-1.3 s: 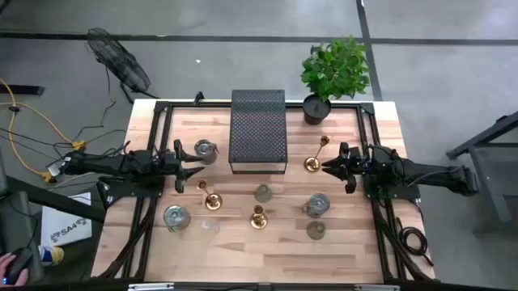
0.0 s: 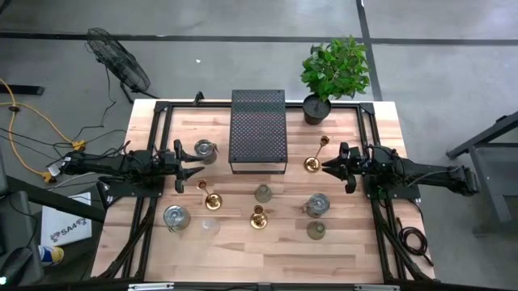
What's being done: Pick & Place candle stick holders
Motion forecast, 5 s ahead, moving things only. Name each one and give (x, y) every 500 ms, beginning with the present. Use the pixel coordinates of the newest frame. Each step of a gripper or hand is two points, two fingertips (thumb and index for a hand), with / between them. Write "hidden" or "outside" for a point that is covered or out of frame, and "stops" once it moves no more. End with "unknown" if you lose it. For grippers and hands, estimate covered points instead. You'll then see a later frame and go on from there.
robot's right gripper: (322, 169)/(321, 166) (322, 169)/(321, 165) (322, 168)/(321, 164) (321, 164)/(321, 161) (319, 165)/(320, 161) (320, 179)/(320, 174) (330, 189)/(332, 184) (328, 201)/(334, 199) (314, 198)/(321, 196) (315, 206)/(325, 202) (322, 200)/(331, 188)

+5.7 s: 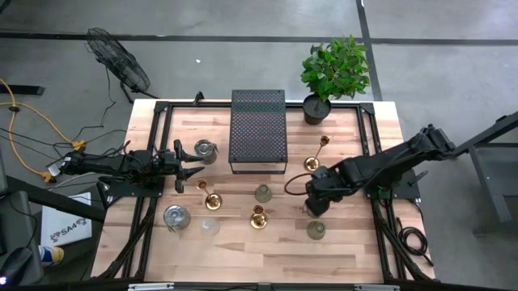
silver metal cup: (316, 205) (316, 205) (316, 205) (316, 205) (316, 206) (316, 205) (312, 190) (294, 155) (277, 120) (275, 121) (274, 124)
robot's right gripper: (319, 205)/(333, 196) (315, 202)/(332, 191) (311, 207)/(329, 198) (310, 208)/(328, 199) (310, 213)/(326, 203) (310, 214)/(325, 205) (308, 193)/(322, 183) (280, 152)/(293, 142) (269, 125)/(285, 118) stops

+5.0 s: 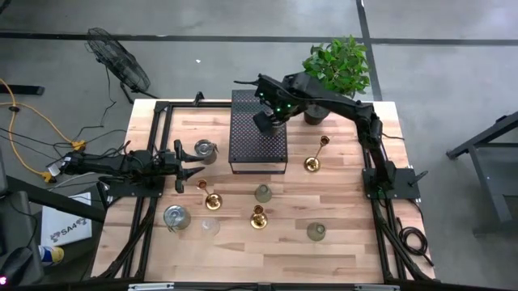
robot's right gripper: (267, 126)/(283, 118) (268, 121)/(284, 112) (268, 117)/(284, 109) (266, 116)/(283, 106) (264, 114)/(281, 104) (273, 124)/(284, 114) (278, 135)/(278, 135) (270, 151)/(270, 151) (268, 142)/(268, 142) (266, 133)/(266, 133) (270, 125)/(270, 125)

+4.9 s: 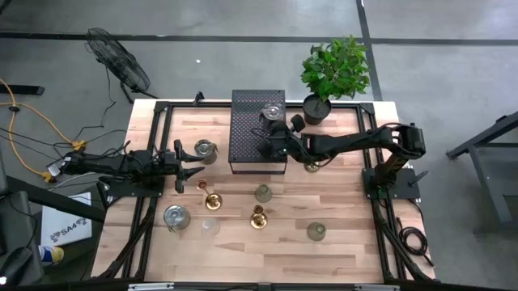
silver metal cup: (273, 118) (274, 107) (275, 99) (276, 95) stops
robot's right gripper: (269, 126)/(269, 126) (274, 117)/(274, 117) (277, 108)/(277, 108) (280, 104)/(280, 104) (282, 102)/(282, 102) (280, 103)/(280, 103) (275, 125)/(275, 125) (276, 160)/(276, 160) (292, 184)/(292, 184) (311, 182)/(311, 182) (314, 179)/(314, 179)

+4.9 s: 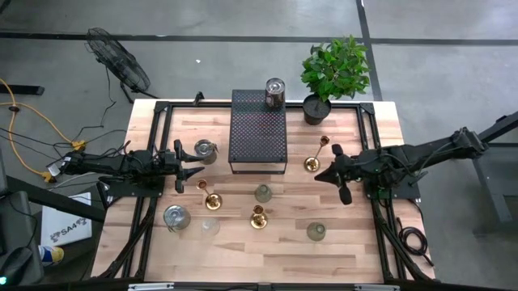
robot's left gripper: (204, 159)/(204, 167) (204, 159)/(204, 167) (204, 161)/(204, 168) (201, 164)/(200, 172) (191, 140)/(194, 148) (181, 126)/(196, 139) (188, 126)/(204, 138) (195, 132)/(209, 146) (198, 137)/(211, 151) (199, 139)/(210, 154) (198, 141)/(209, 155)

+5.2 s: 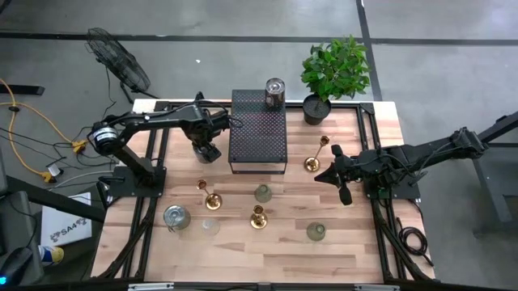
silver metal cup: (204, 151) (204, 138) (204, 121) (225, 108) (238, 106) (245, 107) (249, 107) stops
human hand: outside outside outside outside (238, 286)/(193, 285) (248, 286)/(208, 279) (251, 288)/(209, 273) (254, 289)/(211, 274) (255, 289)/(213, 277) (253, 289)/(211, 276) outside
robot's left gripper: (198, 143)/(208, 156) (199, 140)/(209, 153) (196, 112)/(209, 124) (218, 96)/(225, 113) (231, 94)/(236, 111) (241, 94)/(246, 112) (243, 89)/(248, 109) (247, 80)/(253, 100) (247, 86)/(253, 106) (243, 80)/(251, 100) (228, 94)/(232, 101)

